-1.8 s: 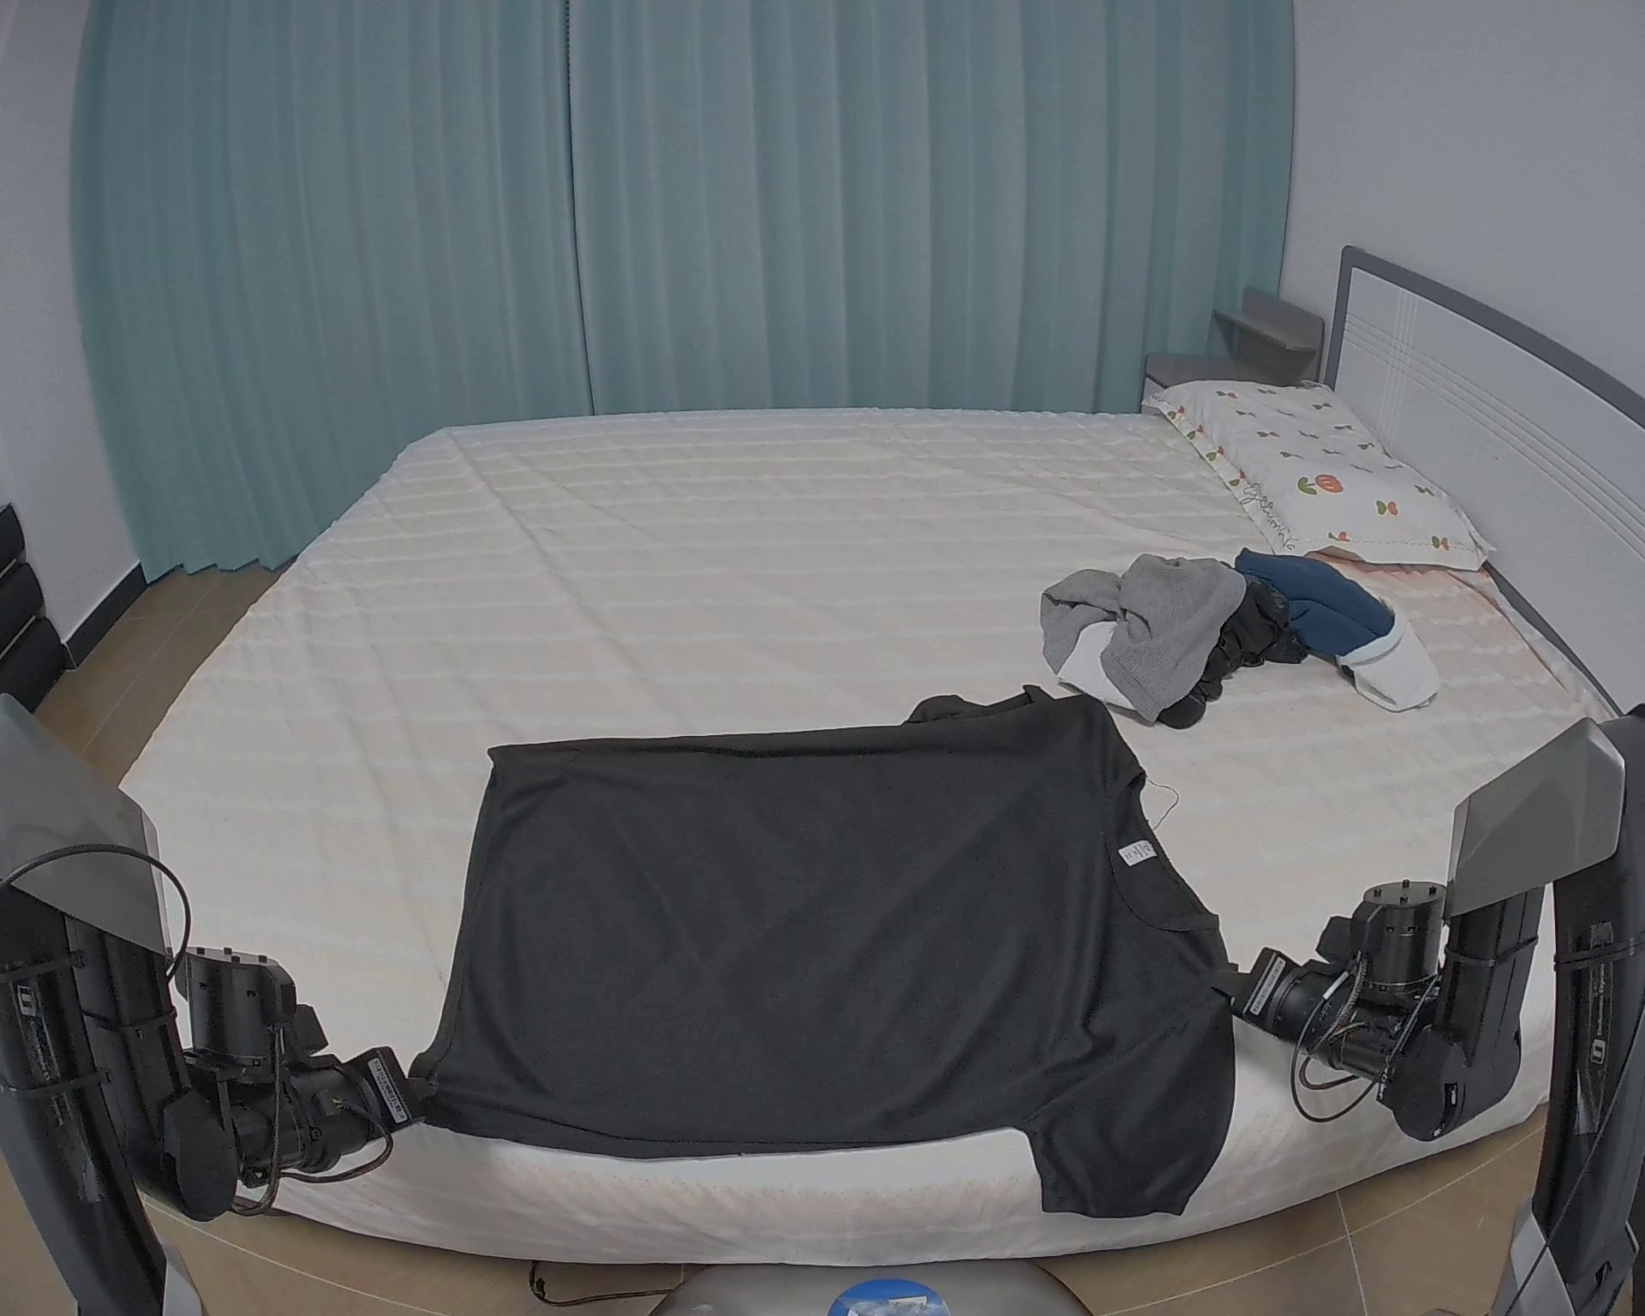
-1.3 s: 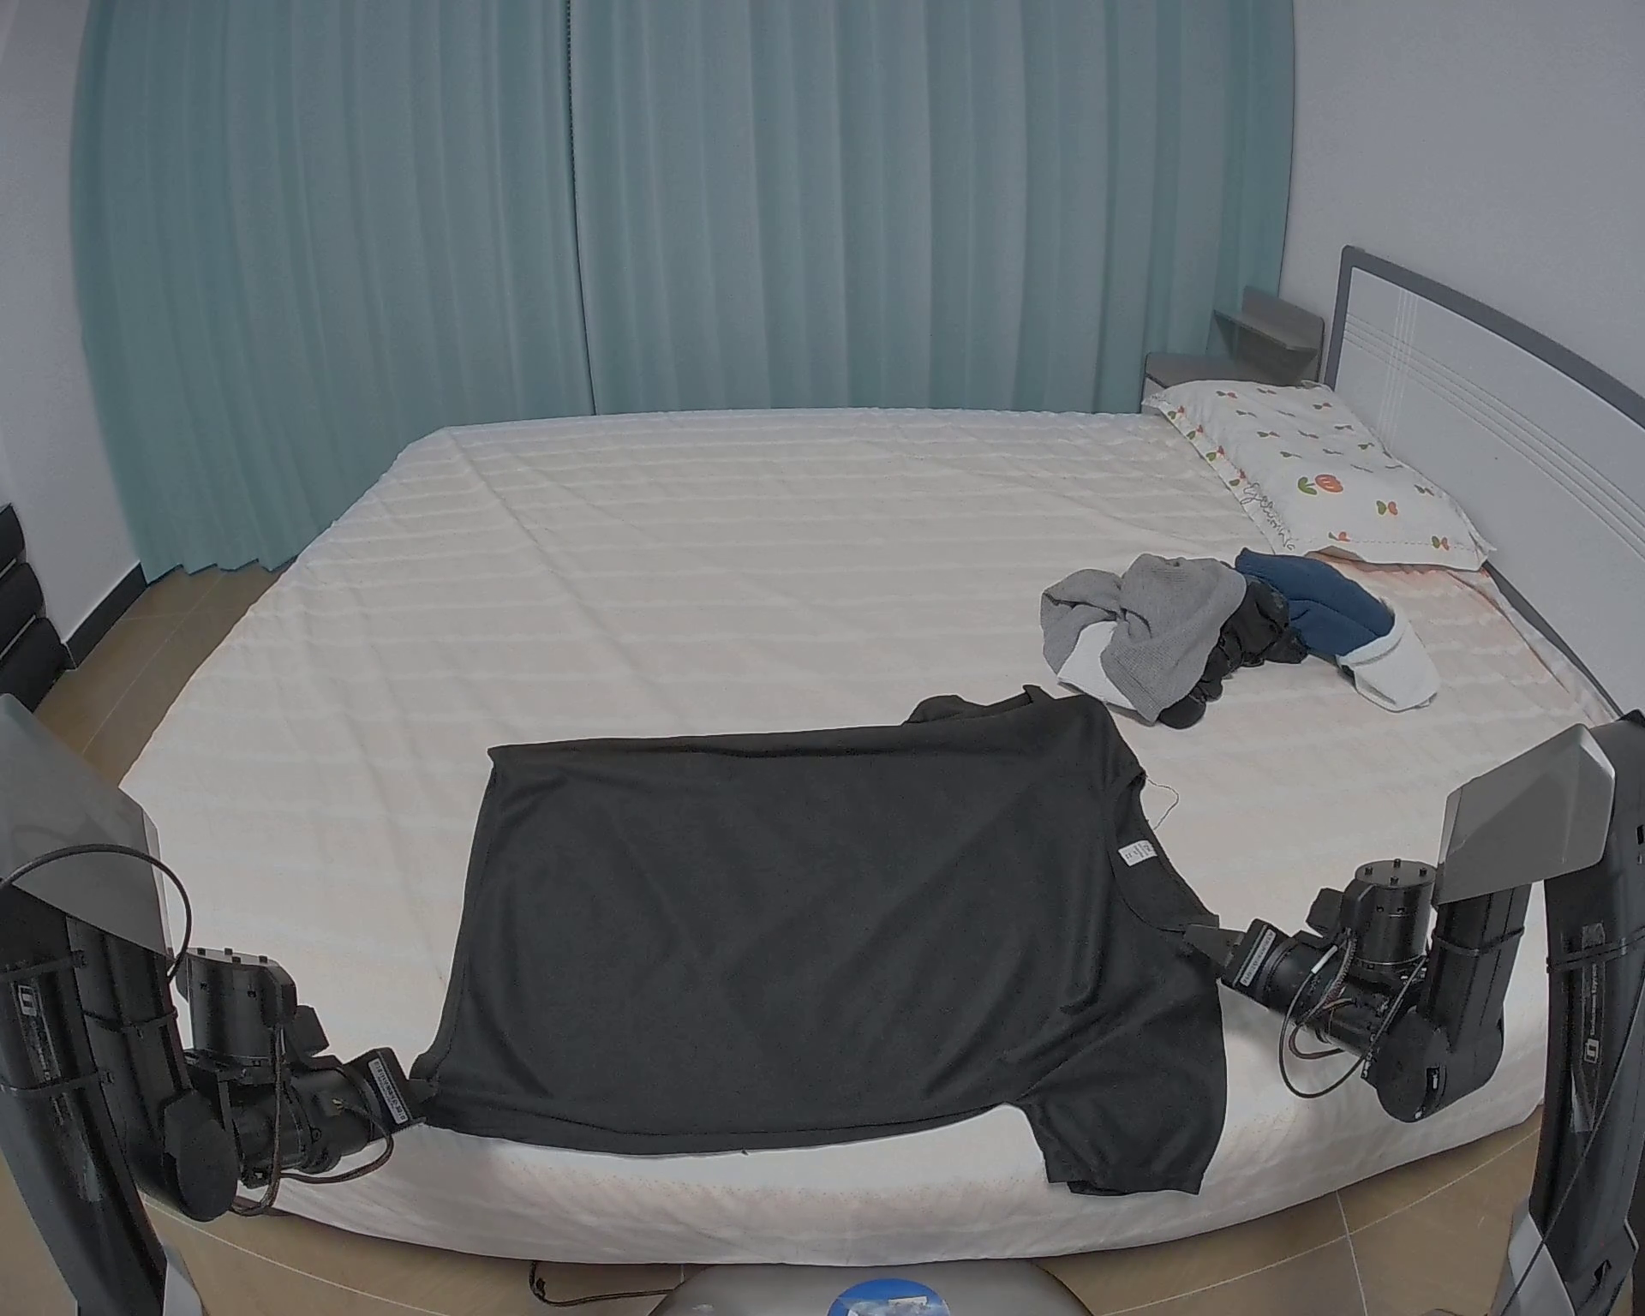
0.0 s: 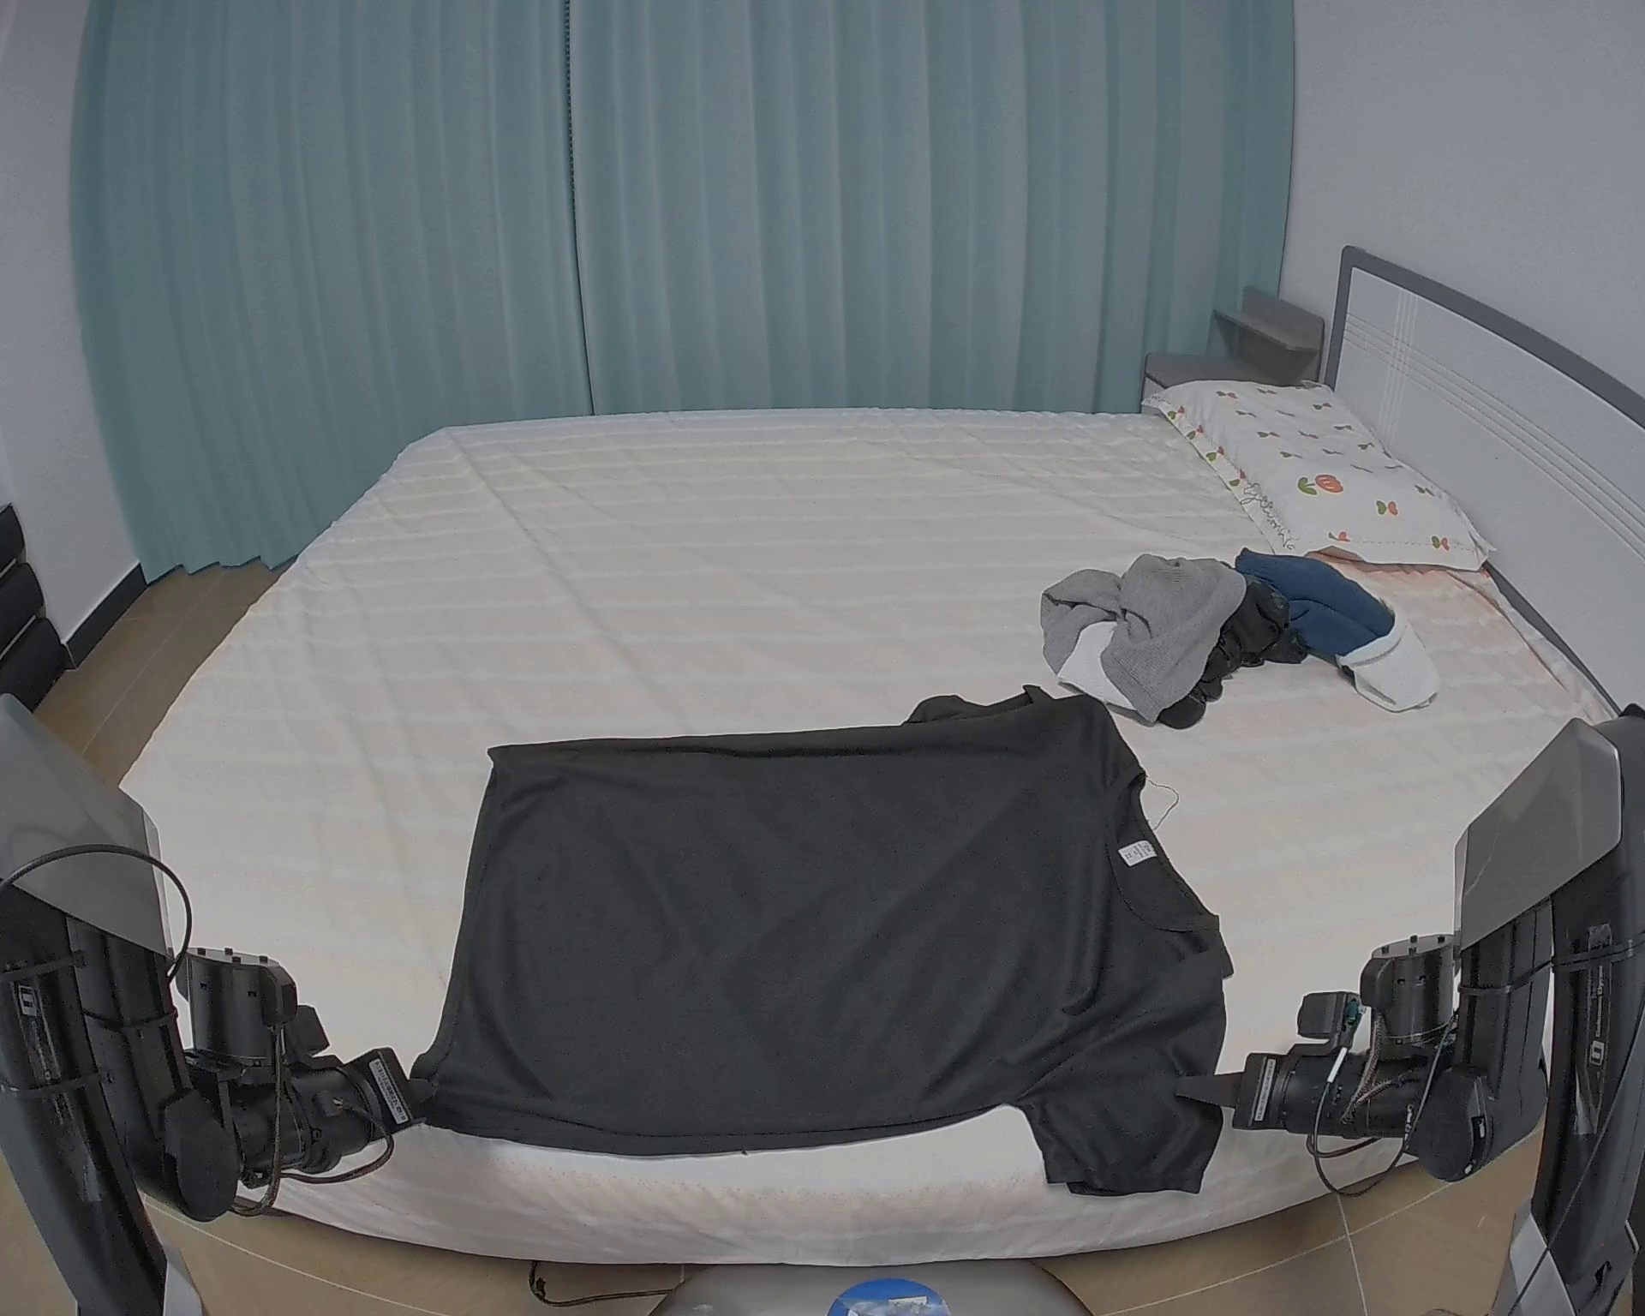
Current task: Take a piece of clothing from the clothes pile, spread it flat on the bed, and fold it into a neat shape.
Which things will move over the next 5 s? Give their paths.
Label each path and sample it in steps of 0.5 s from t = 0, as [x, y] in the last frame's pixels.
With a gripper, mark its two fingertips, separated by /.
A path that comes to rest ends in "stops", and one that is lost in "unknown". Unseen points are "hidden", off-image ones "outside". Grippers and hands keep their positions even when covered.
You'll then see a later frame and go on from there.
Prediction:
black t-shirt: [843, 930] [848, 936] [851, 947] [855, 971] [860, 1009] [860, 1025] [859, 1003] [857, 982] stops
robot's left gripper: [423, 1091]/[427, 1089] [421, 1097]/[426, 1095] [408, 1129]/[414, 1128] [400, 1173]/[405, 1172] [386, 1221]/[391, 1222] [370, 1256]/[376, 1258] [367, 1154]/[373, 1154] [372, 1021]/[377, 1020] [359, 997]/[365, 995] [354, 1001]/[360, 999] [382, 995]/[387, 994]
robot's right gripper: [1187, 1075]/[1205, 1076] [1241, 1083]/[1245, 1084] [1261, 1120]/[1266, 1120] [1288, 1148]/[1292, 1148] [1312, 1170]/[1317, 1169] [1335, 1193]/[1339, 1192] [1336, 1116]/[1341, 1115] [1329, 1019]/[1333, 1019] [1315, 1016]/[1319, 1016] [1324, 1007]/[1329, 1007] [1298, 984]/[1302, 984]

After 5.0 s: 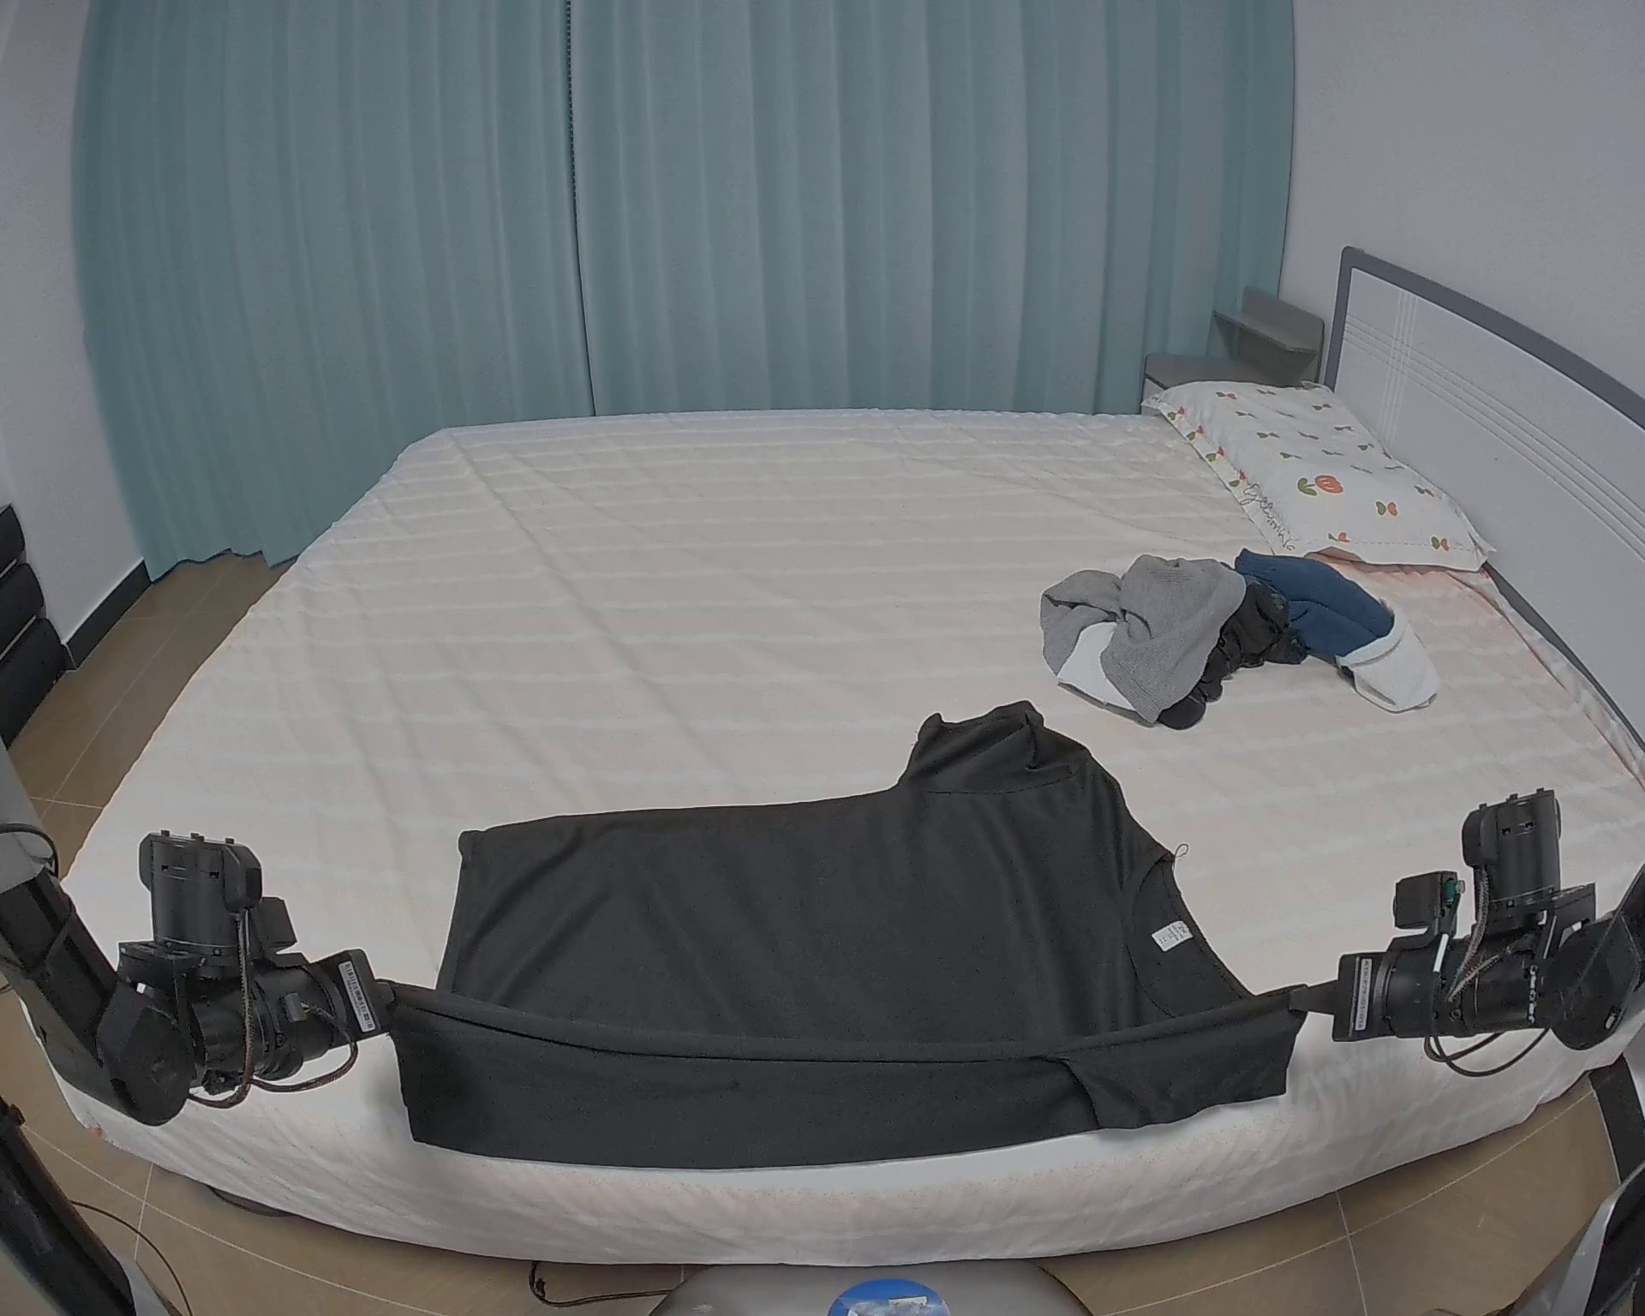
robot's left gripper: [382, 995]/[387, 994] [409, 999]/[415, 998] [435, 1006]/[441, 1003] [405, 1033]/[494, 994] [400, 1026]/[476, 970] [411, 1034]/[477, 966] stops
robot's right gripper: [1298, 984]/[1302, 984] [1261, 961]/[1265, 962] [1234, 954]/[1238, 954] [1178, 929]/[1254, 957] [1171, 951]/[1237, 1022] [1115, 983]/[1182, 1062] [1117, 995]/[1183, 1077] [1118, 988]/[1180, 1068] [1155, 1027]/[1159, 1031] [1161, 1000]/[1165, 1005] [1135, 1034]/[1192, 1083]

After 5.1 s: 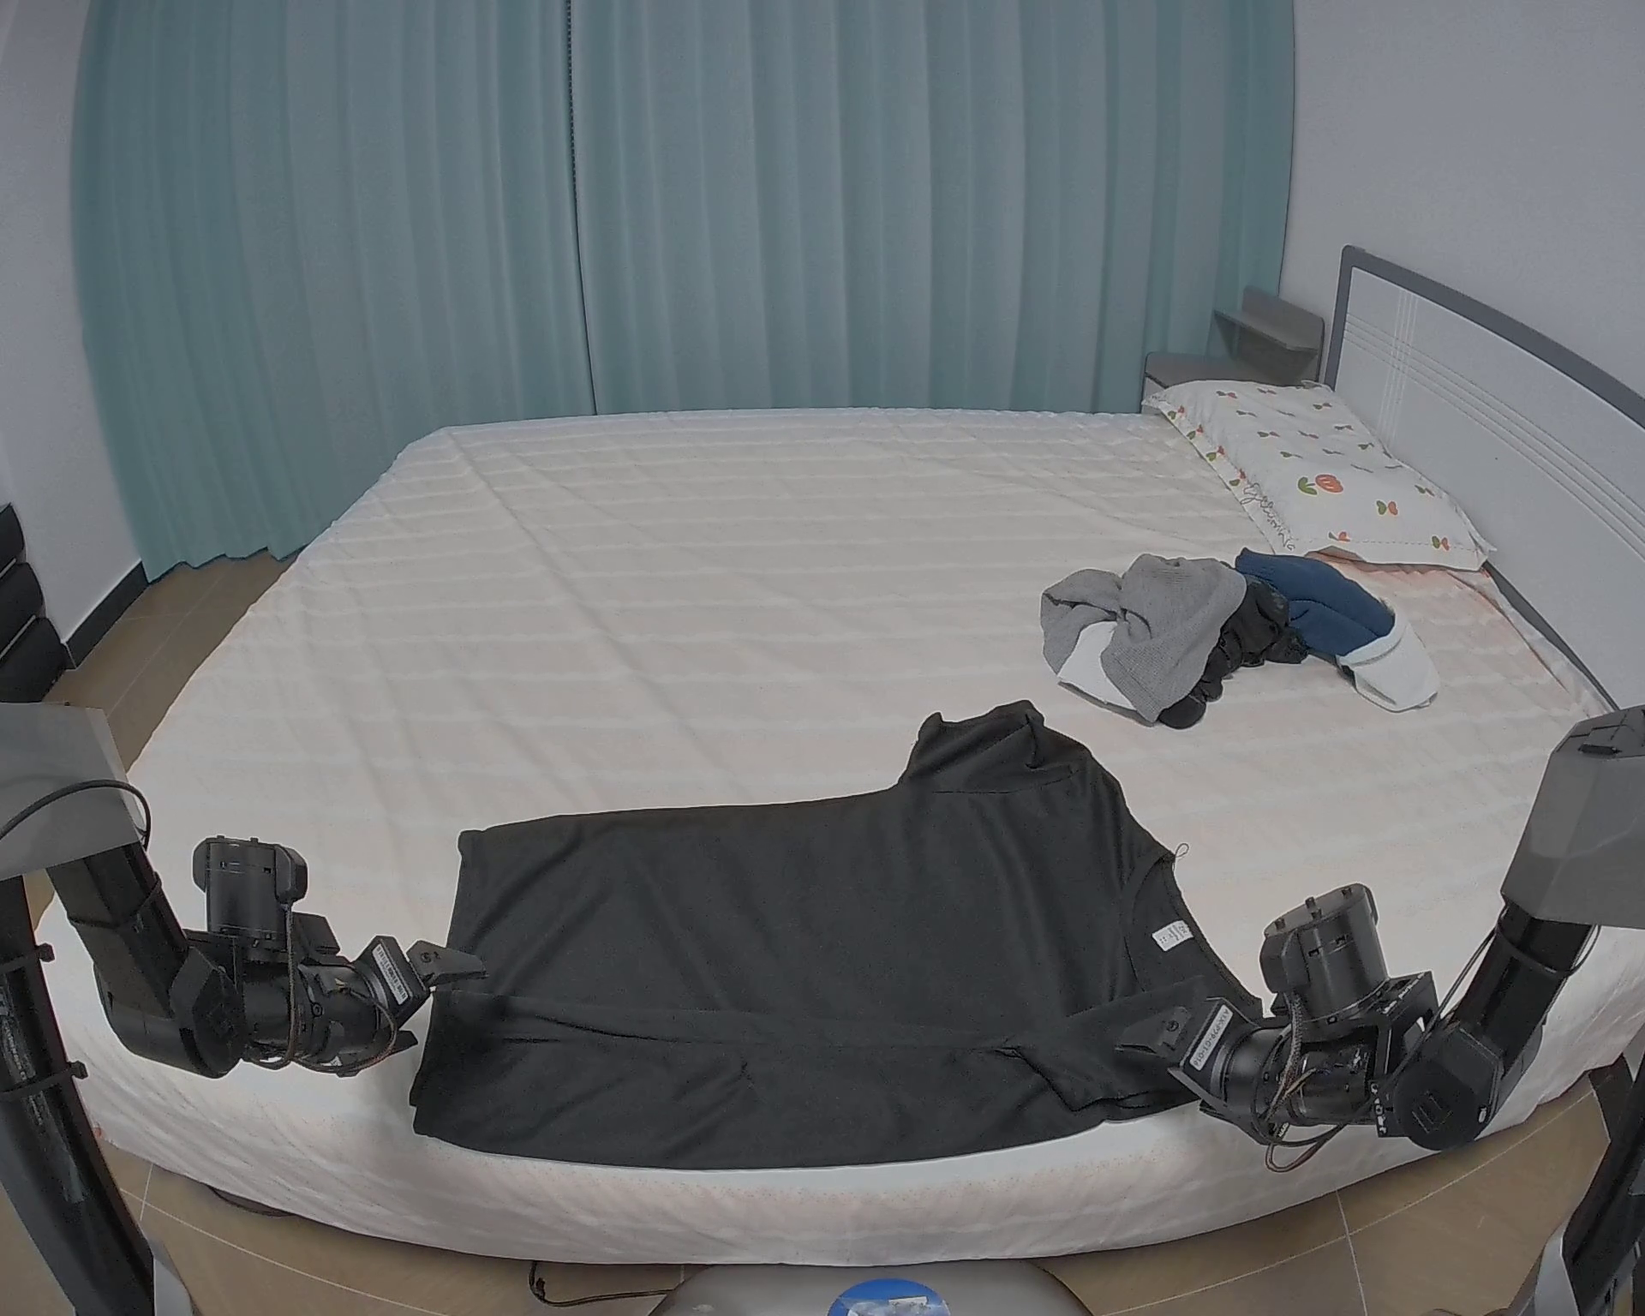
black t-shirt: [851, 972] [851, 972] [851, 972] [851, 972] [851, 972] [851, 982] [853, 1009] [861, 1027] [876, 1031] stops
robot's left gripper: [413, 1037]/[480, 971] [413, 1035]/[480, 969] [413, 1036]/[479, 969] [409, 1030]/[476, 964] [431, 1011]/[493, 933] [436, 1000]/[495, 920] [432, 993]/[492, 914] [431, 997]/[490, 918] [430, 991]/[489, 911] [438, 892]/[495, 813] [452, 867]/[518, 809]
robot's right gripper: [1129, 1023]/[1207, 1089] [1136, 921]/[1206, 1003] [1137, 955]/[1206, 1023] [1176, 877]/[1217, 970] [1209, 884]/[1233, 978] [1209, 907]/[1232, 1002] [1209, 909]/[1231, 1004] [1208, 909]/[1231, 1004] [1210, 902]/[1232, 997] [1231, 887]/[1250, 983] [1226, 895]/[1247, 990]

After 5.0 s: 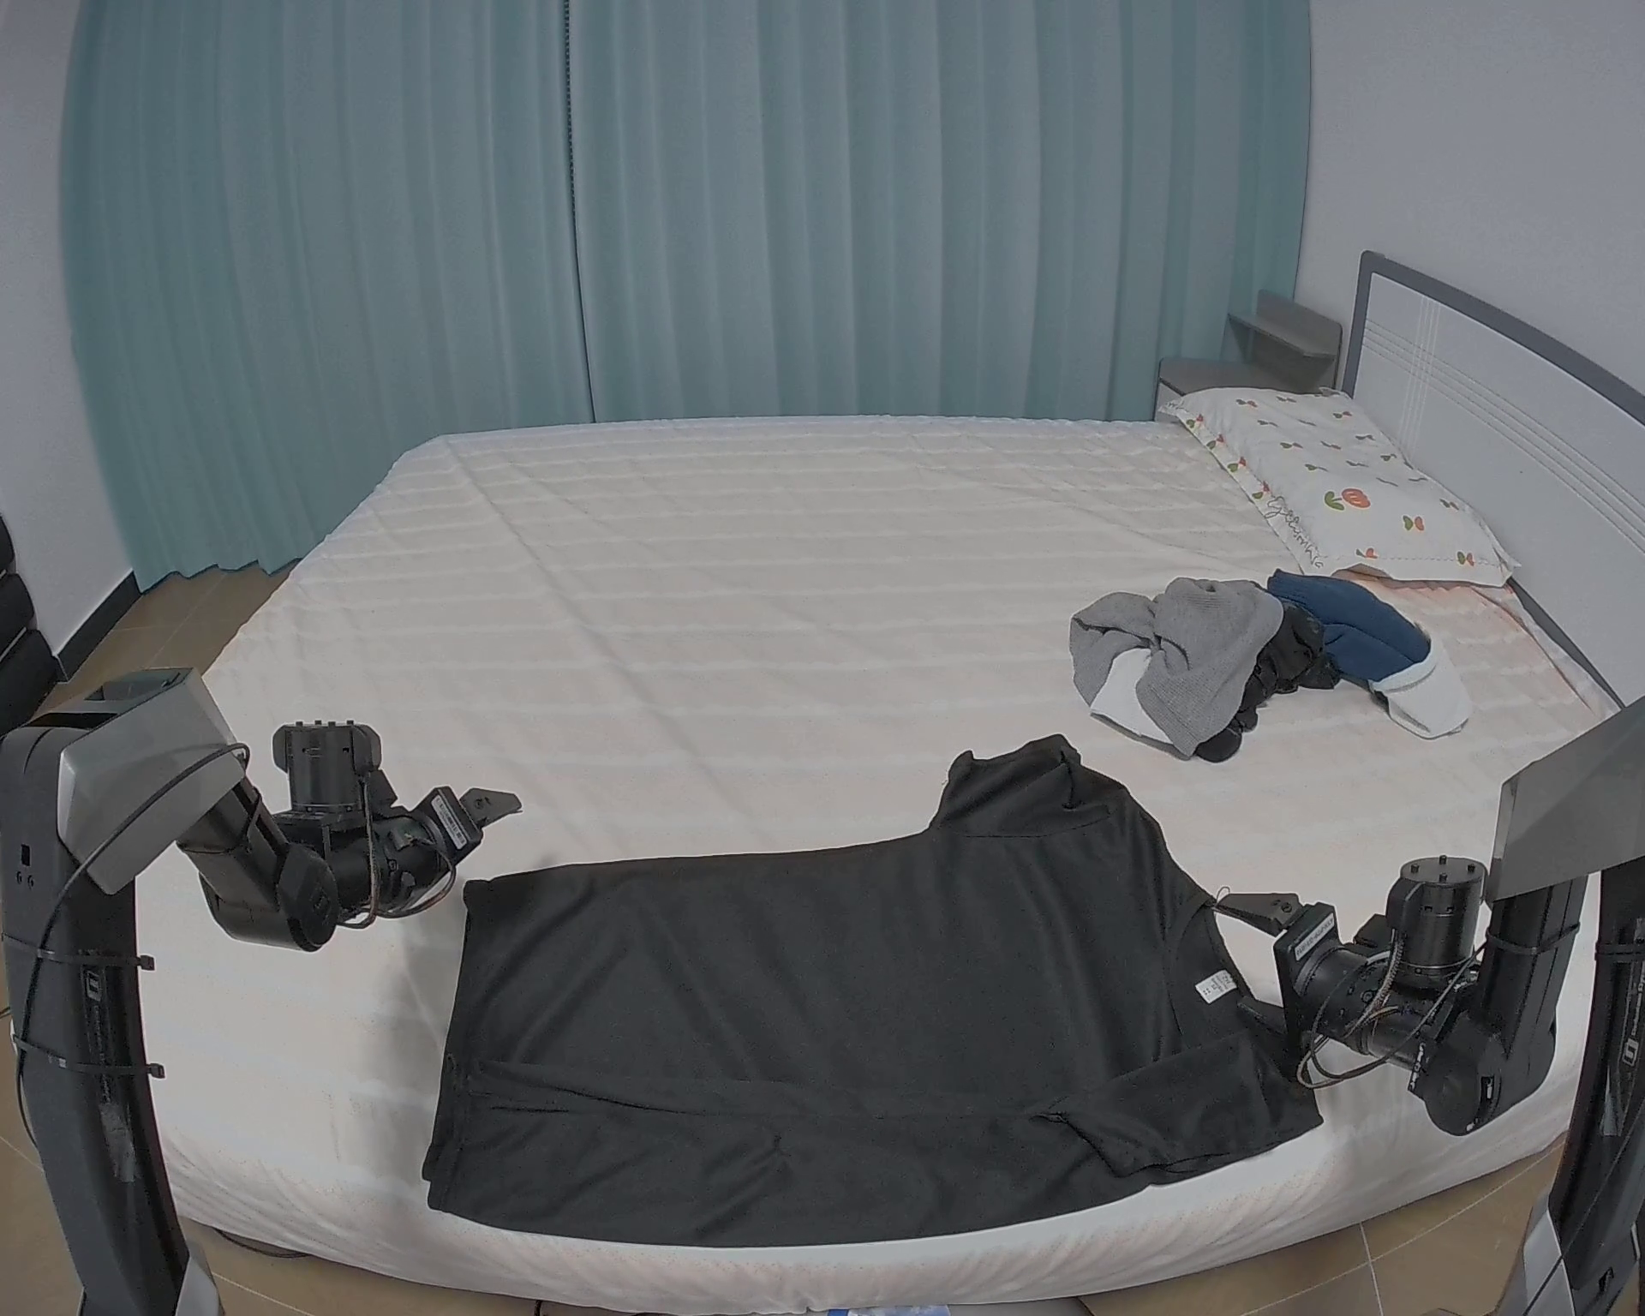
robot's left gripper: [452, 867]/[518, 809] [466, 910]/[534, 855] [490, 883]/[494, 880] [475, 872]/[479, 869] [477, 882]/[480, 879] [477, 879]/[481, 876] [477, 879]/[481, 876] [467, 864]/[471, 860] [453, 831]/[457, 827] [454, 838]/[458, 835] [452, 892]/[457, 890]
robot's right gripper: [1226, 895]/[1247, 990] [1226, 896]/[1246, 991] [1227, 886]/[1251, 978] [1187, 824]/[1243, 885] [1124, 768]/[1200, 796] [1101, 775]/[1175, 797] [1134, 782]/[1137, 784] [1167, 760]/[1170, 762] [1193, 741]/[1197, 744] [1195, 764]/[1199, 767] [1197, 842]/[1201, 844]

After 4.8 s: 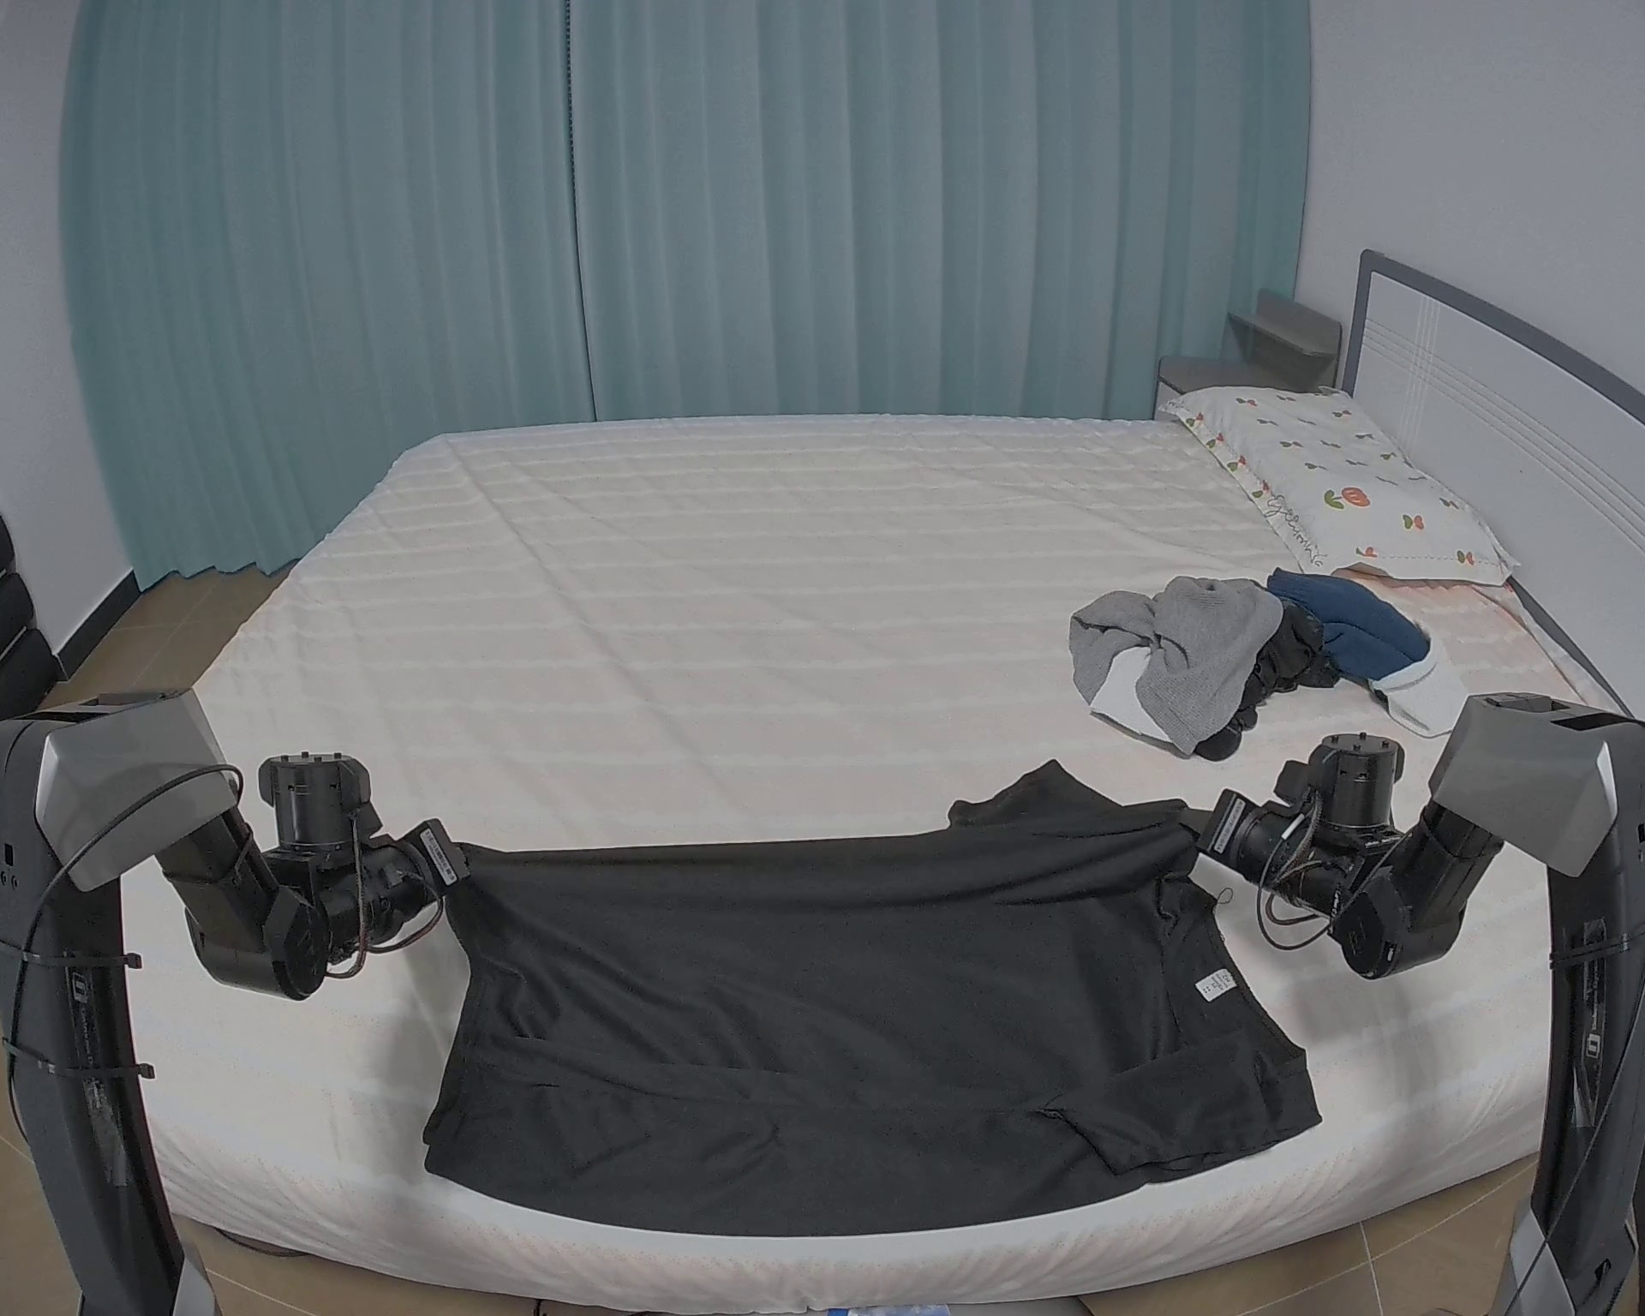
black t-shirt: [871, 1018] [873, 1026] [873, 1028] [871, 1022] [869, 1015] [865, 1008] [868, 1015] [872, 1041] [874, 1065] stops
robot's left gripper: [453, 863]/[457, 860] [450, 920]/[455, 918] [443, 852]/[447, 849] [454, 843]/[458, 840] [449, 850]/[453, 848] [437, 841]/[441, 839] [447, 859]/[451, 856] [446, 892]/[450, 891] [442, 961]/[447, 962] [412, 992]/[467, 1012] [382, 968]/[474, 995]
robot's right gripper: [1194, 807]/[1198, 809] [1210, 862]/[1214, 863] [1216, 792]/[1219, 795] [1210, 780]/[1214, 783] [1226, 790]/[1229, 793] [1212, 776]/[1216, 778] [1195, 792]/[1198, 794] [1205, 862]/[1208, 864] [1237, 950]/[1241, 950] [1233, 1008]/[1258, 1010] [1236, 939]/[1288, 977]

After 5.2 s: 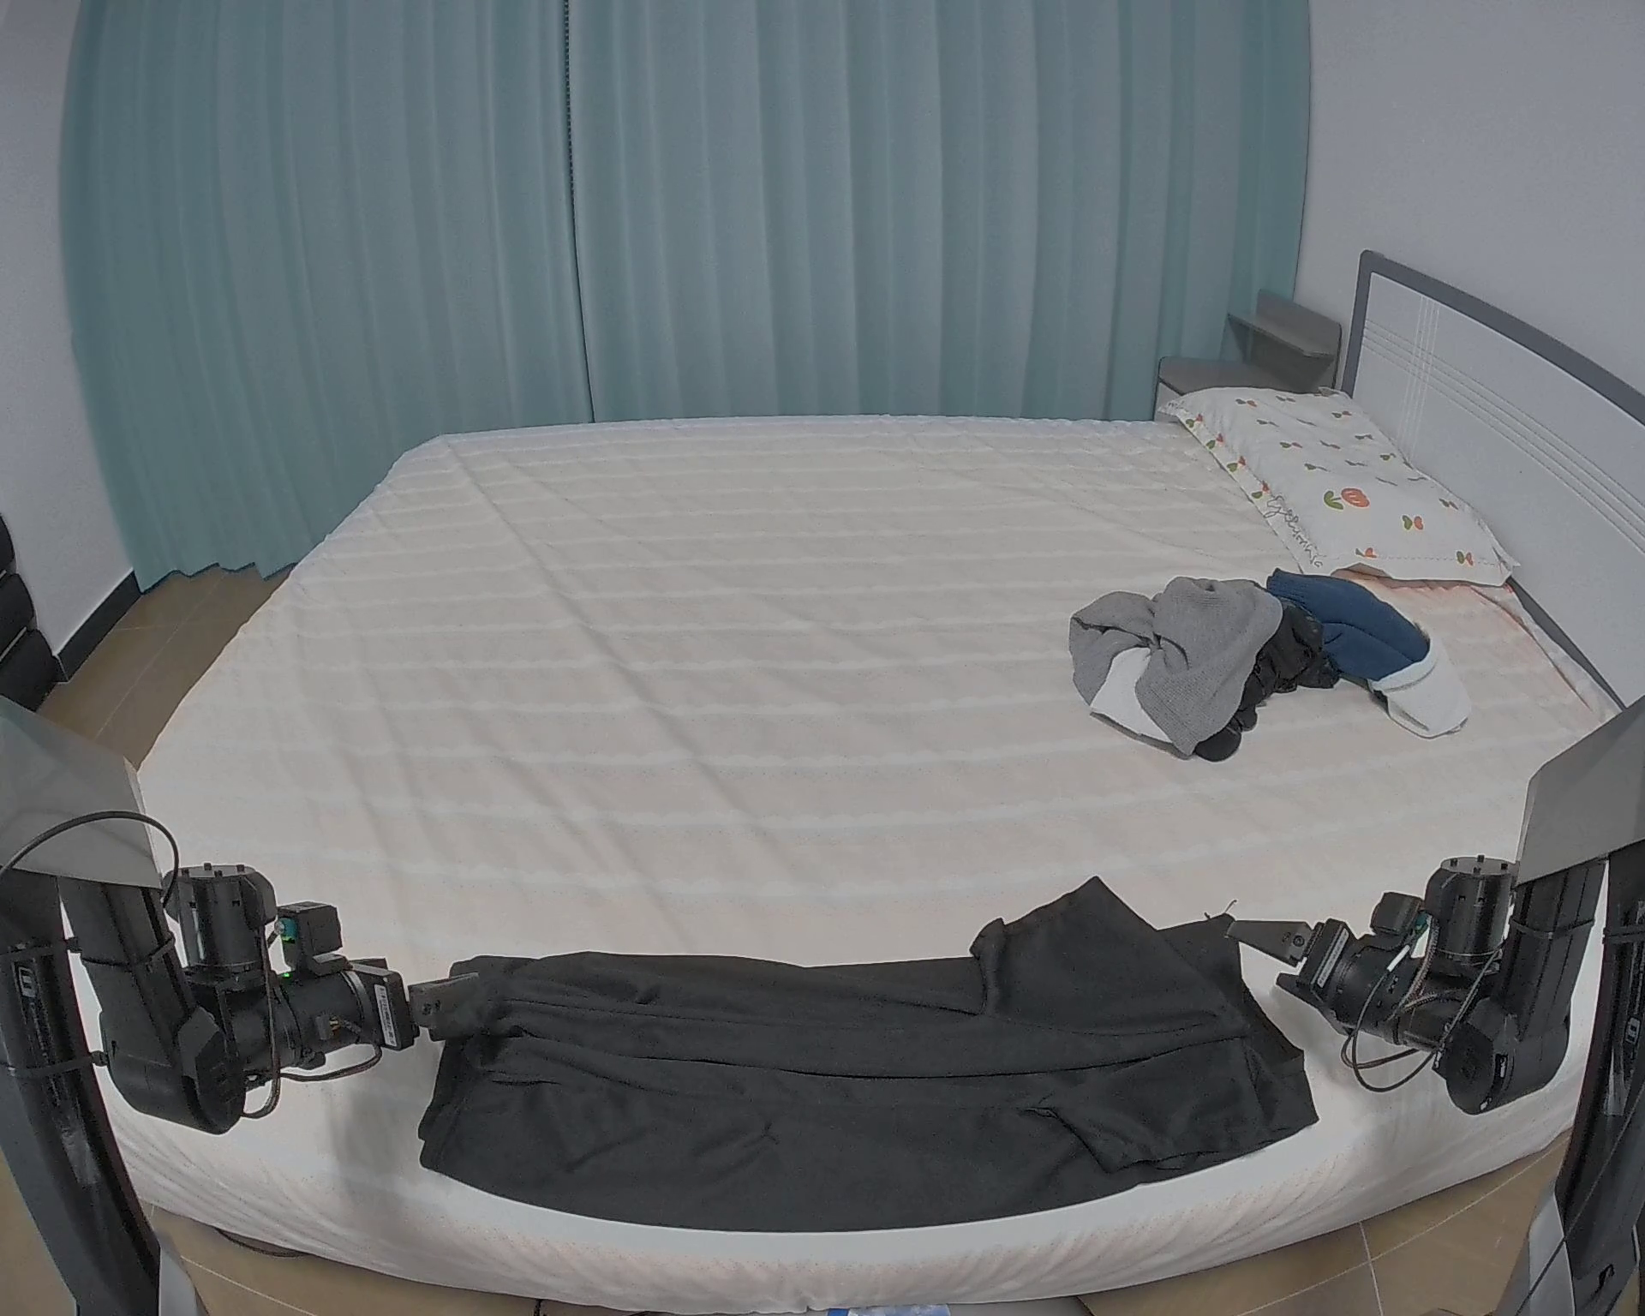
black t-shirt: [874, 1074] [874, 1074] [874, 1074] [873, 1074] [871, 1073] [869, 1072] [870, 1072] [870, 1072] [871, 1072] [869, 1041] [869, 1010]
robot's left gripper: [383, 965]/[472, 978] [444, 941]/[518, 901] [467, 952]/[504, 933] [463, 931]/[467, 929] [448, 924]/[453, 921] [443, 932]/[447, 929] [444, 941]/[448, 938] [443, 946]/[447, 943] [398, 958]/[472, 902] [387, 1022]/[459, 961] [408, 1081]/[486, 1027]
robot's right gripper: [1239, 916]/[1285, 967] [1228, 906]/[1272, 964] [1230, 912]/[1276, 971] [1232, 897]/[1279, 955] [1210, 889]/[1261, 951] [1194, 886]/[1244, 944] [1229, 896]/[1232, 900] [1236, 866]/[1240, 871] [1239, 838]/[1281, 907] [1254, 881]/[1290, 961] [1254, 930]/[1288, 1012]

